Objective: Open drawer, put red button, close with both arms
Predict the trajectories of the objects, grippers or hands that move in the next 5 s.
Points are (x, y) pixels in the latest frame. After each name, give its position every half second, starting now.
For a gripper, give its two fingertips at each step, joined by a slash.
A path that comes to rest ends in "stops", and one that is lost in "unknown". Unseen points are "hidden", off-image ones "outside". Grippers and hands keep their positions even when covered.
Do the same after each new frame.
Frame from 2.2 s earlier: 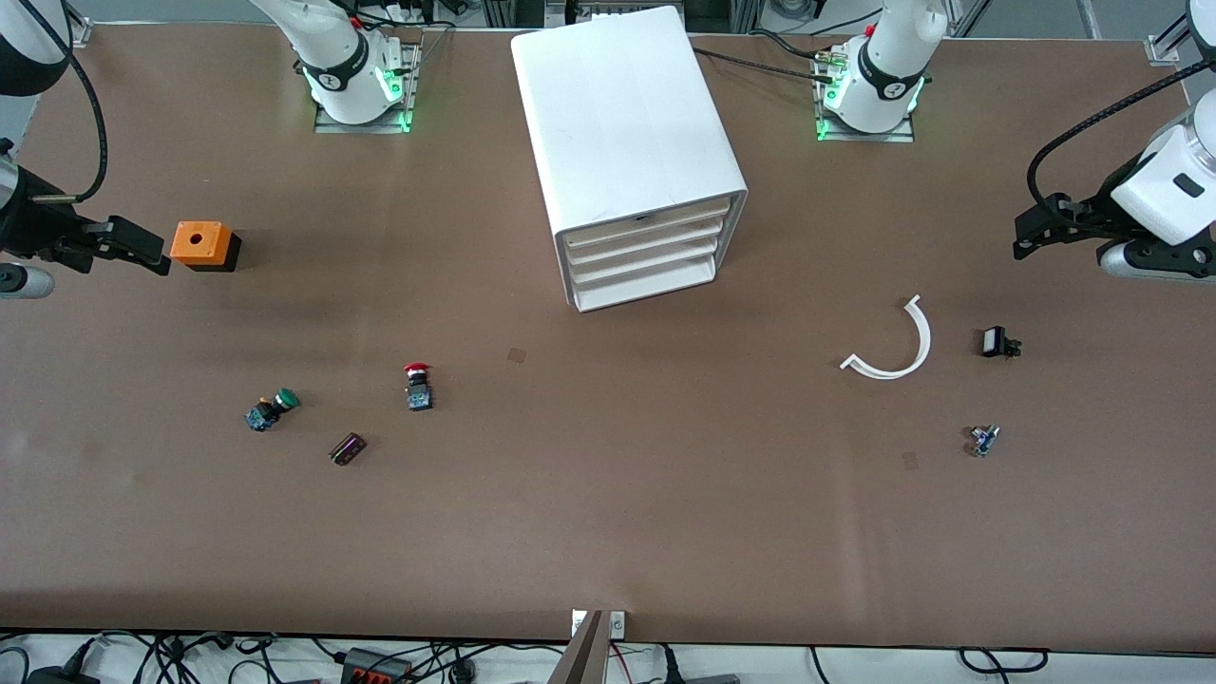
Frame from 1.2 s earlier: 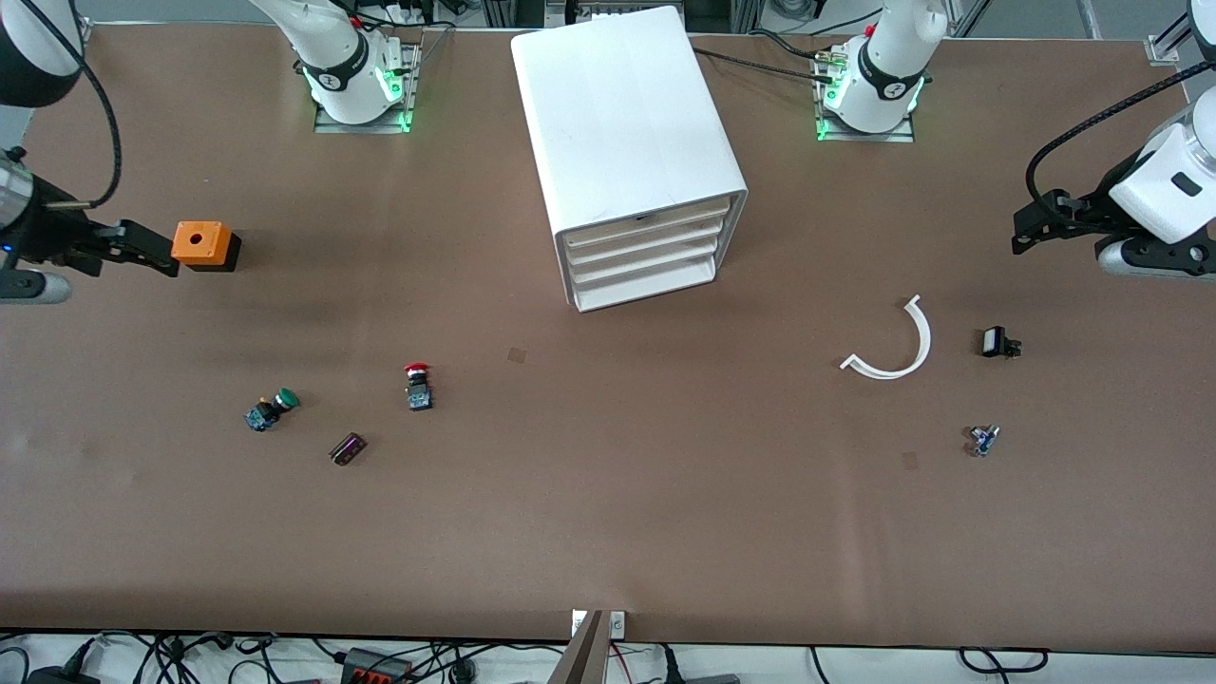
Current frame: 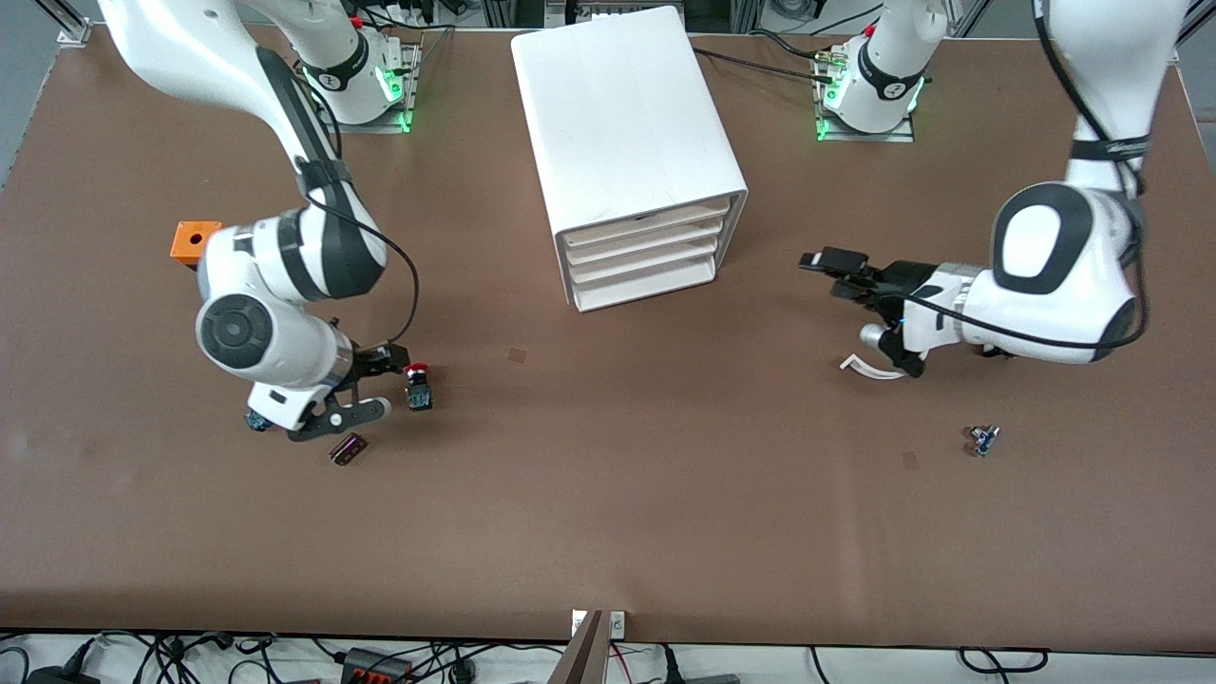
red push button: (418, 386) (418, 386) (418, 386) (418, 386) (428, 393) (465, 383) (543, 342) (632, 293) (663, 281) (650, 293) (646, 296)
white drawer: (629, 165) (629, 165) (629, 165) (629, 165) (629, 165) (639, 205) (645, 231) (650, 248) stops
robot's left gripper: (800, 260)/(829, 287) (712, 250)/(736, 281) (691, 243)/(705, 272) (678, 229)/(686, 251) (676, 233)/(677, 238) (687, 274)/(688, 278) (706, 313)/(708, 321) (743, 330)/(766, 349) (823, 328)/(871, 341) (859, 335)/(918, 350) (847, 369)/(908, 379)
robot's right gripper: (340, 384)/(395, 369) (388, 396)/(437, 381) (395, 398)/(443, 384) (401, 398)/(442, 386) (416, 408)/(437, 402) (442, 414)/(465, 404) (554, 352)/(579, 343) (627, 311)/(651, 302) (633, 307)/(655, 299) (622, 316)/(663, 304) (499, 379)/(562, 375)

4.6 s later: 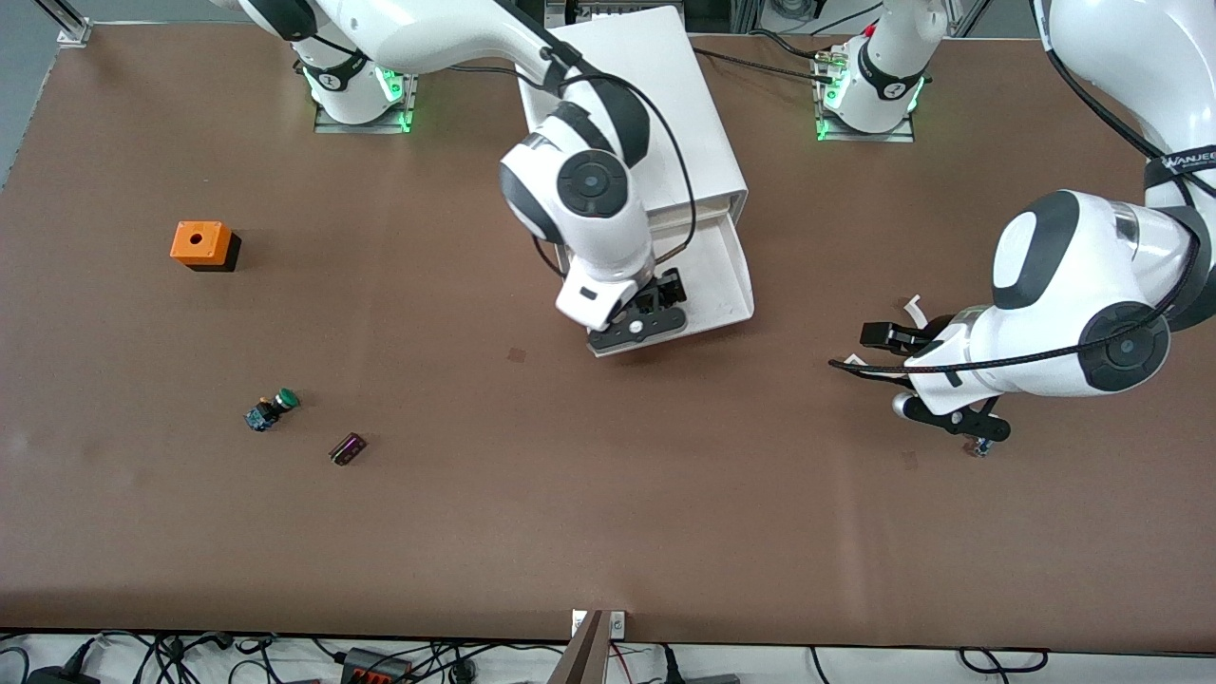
red push button: (646, 296) (646, 296) (646, 296) (640, 281) (636, 272) hidden hidden hidden hidden hidden hidden
white drawer: (652, 255) (652, 255) (652, 255) (647, 238) (641, 212) (633, 178) (630, 169) stops
robot's left gripper: (866, 339)/(926, 355) (815, 377)/(876, 381) (684, 382)/(738, 370) (658, 348)/(710, 337) (623, 303)/(673, 292) (611, 268)/(662, 255) (612, 264)/(663, 252) (651, 294)/(705, 279) (797, 332)/(862, 328) (929, 319)/(1002, 329) (1005, 245)/(1080, 261)
robot's right gripper: (610, 325)/(662, 311) (456, 394)/(519, 392) (285, 418)/(347, 421) (165, 398)/(231, 402) (80, 352)/(154, 355) (67, 294)/(143, 297) (95, 274)/(167, 277) (92, 264)/(165, 266) stops

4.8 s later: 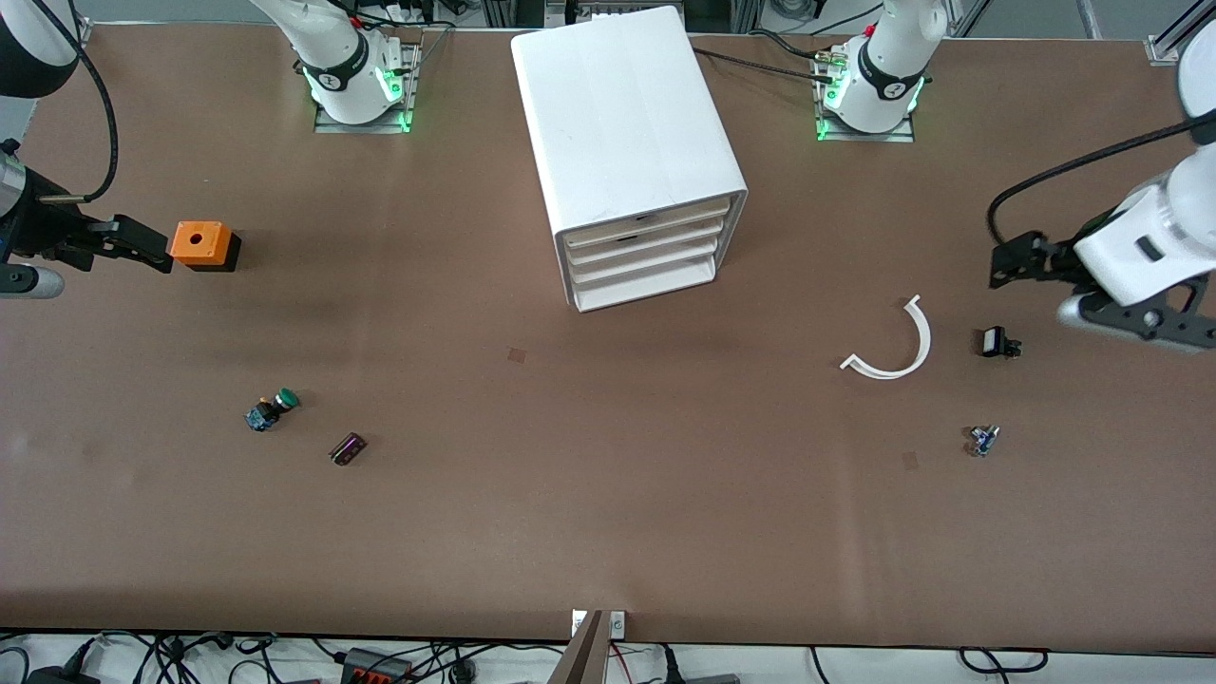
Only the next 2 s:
robot's left gripper: (993, 281)/(1069, 298) (1011, 246)/(1087, 260) (1026, 252)/(1104, 264) (1022, 249)/(1100, 260) (1015, 248)/(1091, 257)

